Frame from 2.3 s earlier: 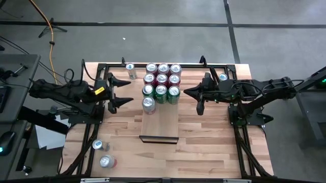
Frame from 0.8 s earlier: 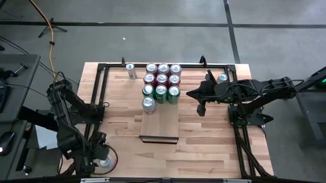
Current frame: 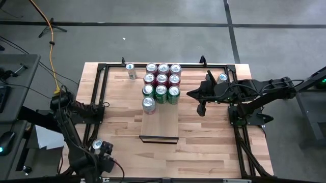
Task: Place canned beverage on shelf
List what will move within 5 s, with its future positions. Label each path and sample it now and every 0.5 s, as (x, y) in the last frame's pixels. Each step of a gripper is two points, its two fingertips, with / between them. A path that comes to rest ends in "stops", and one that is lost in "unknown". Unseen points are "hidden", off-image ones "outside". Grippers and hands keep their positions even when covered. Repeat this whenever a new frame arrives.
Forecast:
silver and pink can: (108, 162) (113, 155) (119, 148) (137, 125) (150, 113) (157, 114) (162, 117) (164, 118) (169, 119) (174, 119) (187, 124)
robot's left gripper: (110, 155)/(104, 168) (110, 157)/(107, 164) (116, 143)/(113, 151) (139, 113)/(139, 122) (145, 102)/(144, 111) (158, 112)/(153, 115) (161, 118)/(156, 120) (162, 120)/(157, 122) (163, 122)/(156, 125) (161, 116)/(153, 123) (134, 92)/(137, 106)
robot's right gripper: (187, 94)/(187, 94) (187, 94)/(187, 94) (186, 97)/(186, 97) (172, 104)/(172, 102) (166, 112)/(167, 96) (164, 116)/(165, 102) (165, 127)/(161, 111) (163, 129)/(160, 114) (163, 130)/(160, 118) (166, 130)/(164, 118) (192, 129)/(190, 118)

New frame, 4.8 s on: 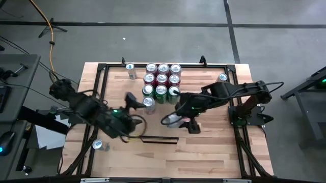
silver and pink can: (177, 120) (202, 130) (182, 120) (176, 115) (174, 109) (173, 112) (165, 114) (163, 113) (164, 112) stops
robot's left gripper: (147, 106)/(143, 118) (120, 84)/(128, 96) (120, 94)/(128, 104) (137, 111)/(138, 122) (137, 105)/(132, 117) (136, 108)/(133, 116) (137, 105)/(134, 113) (136, 103)/(133, 112) (137, 102)/(134, 111) (137, 99)/(135, 108) (137, 99)/(135, 108)
robot's right gripper: (178, 127)/(176, 116) (204, 134)/(203, 123) (183, 126)/(182, 117) (176, 121)/(176, 111) (174, 114)/(175, 105) (173, 114)/(175, 105) (163, 118)/(166, 108) (157, 117)/(160, 107) (168, 114)/(169, 105) (162, 115)/(166, 106) (161, 115)/(165, 106)

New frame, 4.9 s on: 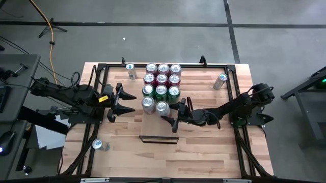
robot's left gripper: (137, 99)/(135, 108) (137, 99)/(135, 108) (137, 99)/(135, 108) (137, 99)/(135, 108) (137, 98)/(135, 106) (137, 92)/(137, 100) (137, 96)/(137, 104) (133, 99)/(135, 106) (143, 103)/(143, 104) (144, 103)/(144, 103) (134, 99)/(134, 99)
robot's right gripper: (161, 115)/(165, 106) (161, 116)/(165, 106) (161, 116)/(165, 106) (162, 117)/(167, 105) (175, 123)/(177, 110) (177, 117)/(178, 109) (169, 121)/(170, 120) (166, 117)/(166, 117) (166, 111)/(166, 111) (166, 111)/(166, 111) (180, 110)/(180, 110)

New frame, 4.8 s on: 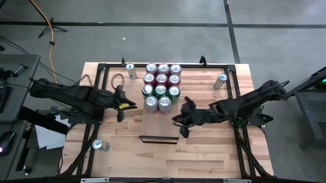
slim silver and blue can: (131, 71) (131, 71) (131, 71) (131, 71) (131, 71) (132, 71) (128, 65) (123, 53) (138, 87) (141, 112) (146, 115)
robot's left gripper: (136, 105)/(136, 105) (134, 89)/(134, 89) (131, 71)/(133, 75) (126, 48)/(134, 52) (125, 62)/(133, 64) (126, 68)/(134, 70) (126, 66)/(130, 67) (115, 54)/(118, 55) (127, 80)/(127, 84) (137, 104)/(136, 109) (144, 111)/(143, 116)
robot's right gripper: (172, 118)/(172, 118) (192, 90)/(192, 90) (195, 86)/(195, 86) (195, 87)/(195, 87) (194, 88)/(194, 88) (191, 91)/(191, 91) (190, 91)/(190, 91) (185, 90)/(185, 90) (178, 101)/(178, 100) (167, 111)/(168, 98) (173, 103)/(176, 91)

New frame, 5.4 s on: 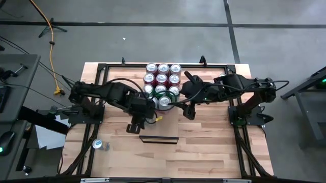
robot's left gripper: (146, 115)/(145, 120) (147, 112)/(146, 119) (149, 113)/(148, 121) (149, 112)/(148, 120) (149, 112)/(148, 120) (150, 110)/(149, 121) (142, 98)/(143, 109) (141, 126)/(141, 128) (147, 139)/(147, 139) (153, 137)/(153, 137) (153, 126)/(153, 126)

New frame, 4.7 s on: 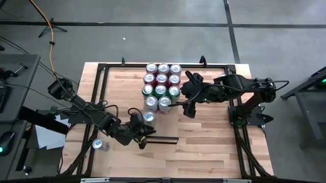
slim silver and blue can: (220, 82) (220, 82) (220, 82) (220, 82) (220, 82) (220, 82) (220, 82) (220, 82) (217, 83) (211, 84) (199, 91)
robot's left gripper: (154, 130)/(154, 130) (152, 122)/(153, 122) (147, 125)/(147, 125) (131, 97)/(131, 97) (131, 90)/(131, 90) (131, 91)/(131, 91) (132, 92)/(132, 92) (133, 90)/(133, 90) (133, 89)/(133, 89) (133, 88)/(133, 88) (139, 91)/(139, 92)
robot's right gripper: (177, 102)/(180, 90) (177, 100)/(181, 88) (178, 101)/(182, 89) (188, 106)/(192, 94) (188, 94)/(196, 85) (214, 70)/(225, 68) (220, 74)/(230, 76) (219, 75)/(228, 78) (218, 78)/(226, 80) (211, 72)/(218, 70) (203, 90)/(203, 82)

